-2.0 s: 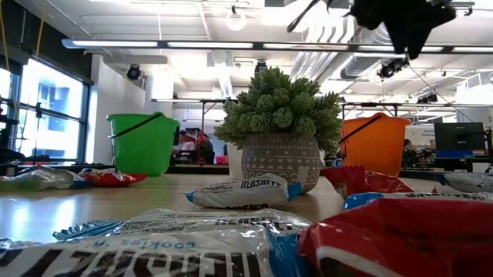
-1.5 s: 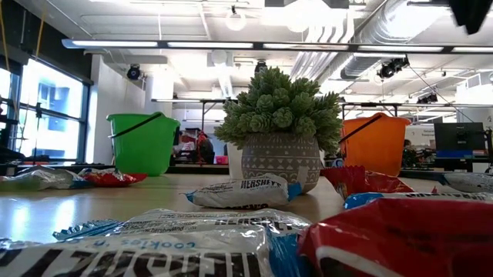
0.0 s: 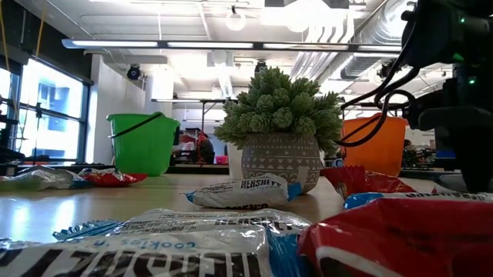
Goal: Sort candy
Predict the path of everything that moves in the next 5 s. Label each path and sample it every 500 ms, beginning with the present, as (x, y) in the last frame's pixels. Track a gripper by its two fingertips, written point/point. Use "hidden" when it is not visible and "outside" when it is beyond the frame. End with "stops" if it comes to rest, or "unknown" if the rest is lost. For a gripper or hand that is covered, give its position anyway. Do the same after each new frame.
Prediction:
white and blue Hershey's candy bar: (467, 183) (466, 183) (458, 146) hidden hidden hidden hidden hidden hidden hidden hidden
robot's right gripper: (479, 206)/(491, 204) (481, 197)/(483, 197) (461, 152)/(463, 152) (340, 56)/(342, 57) (275, 56)/(276, 58) (254, 98)/(256, 99) (245, 83)/(255, 90) (269, 65)/(279, 75) (289, 47)/(299, 61) stops

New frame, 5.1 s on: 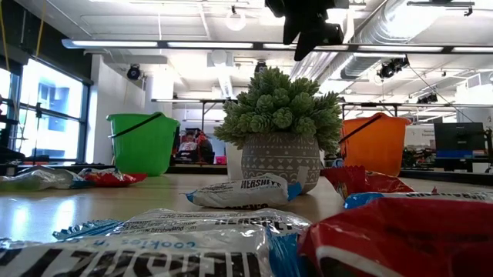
robot's right gripper: (287, 45)/(297, 59) (288, 45)/(298, 59) (287, 45)/(297, 59) (284, 45)/(294, 59) (280, 15)/(291, 37) outside/(302, 3) outside/(227, 14) (209, 13)/(235, 60) (204, 29)/(228, 70) (273, 89)/(280, 111) (265, 88)/(268, 116)

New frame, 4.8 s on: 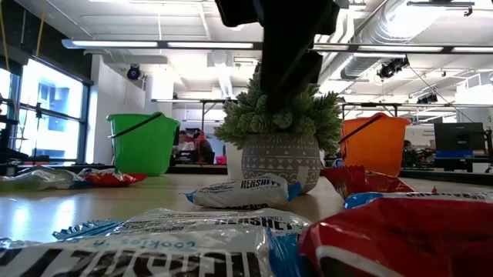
white and blue Hershey's candy bar: (424, 206) (424, 206) (422, 206) (414, 204) (369, 160) (315, 106) (260, 52) (254, 66) (257, 85) hidden hidden
robot's right gripper: (267, 91)/(272, 112) (369, 81)/(351, 120) outside/(451, 174) outside/(452, 268) outside (405, 20)/(403, 23) (256, 41)/(257, 42) (248, 74)/(249, 74) (257, 96)/(262, 97) (267, 87)/(271, 91) (228, 24)/(240, 40)

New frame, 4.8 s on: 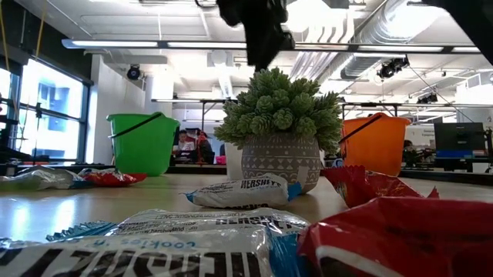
white and blue Hershey's candy bar: (193, 232) (193, 232) (193, 232) (195, 232) (196, 232) (205, 229) (235, 181) (235, 35) (222, 21) (240, 48) (258, 76)
white and blue Hershey's candy bar: (146, 260) (146, 260) (146, 260) (142, 262) (137, 264) (132, 266) stops
red candy packet: (412, 243) (412, 243) (412, 243) (412, 243) (412, 243) (417, 243) (443, 241) (458, 241) stops
robot's right gripper: (250, 62)/(258, 71) outside outside/(265, 32) (249, 98)/(251, 126) (222, 213)/(223, 216) (192, 262)/(200, 255) (263, 217)/(263, 217) (209, 22)/(210, 24) outside (248, 63)/(248, 63) (255, 86)/(257, 87)

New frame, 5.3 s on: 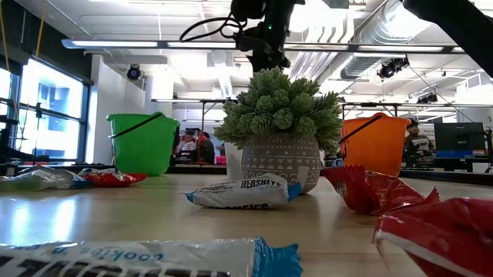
white and blue Hershey's candy bar: (132, 266) (132, 266) (132, 266) (132, 266) (132, 266) (132, 266) (125, 266) (102, 248) (90, 240) (91, 237) (98, 223)
robot's right gripper: (255, 91)/(260, 92) (252, 79)/(256, 84) (225, 29)/(233, 42) outside/(237, 15) outside/(248, 46) outside/(161, 110) outside (35, 260)/(98, 246) outside/(79, 198) (62, 197)/(113, 196) outside

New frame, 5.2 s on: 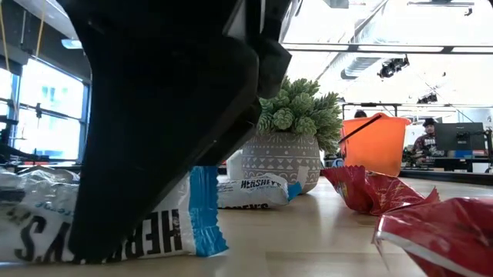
white and blue Hershey's candy bar: (102, 215) (128, 167) (172, 66) (209, 26) (245, 70) hidden hidden hidden hidden hidden hidden
robot's right gripper: outside (168, 196)/(174, 194) (164, 65)/(167, 68) (216, 13)/(217, 14) (251, 75)/(252, 75) (255, 103)/(256, 104) (258, 92)/(262, 95) (248, 40)/(253, 48) outside outside/(304, 5) (292, 38)/(291, 45)

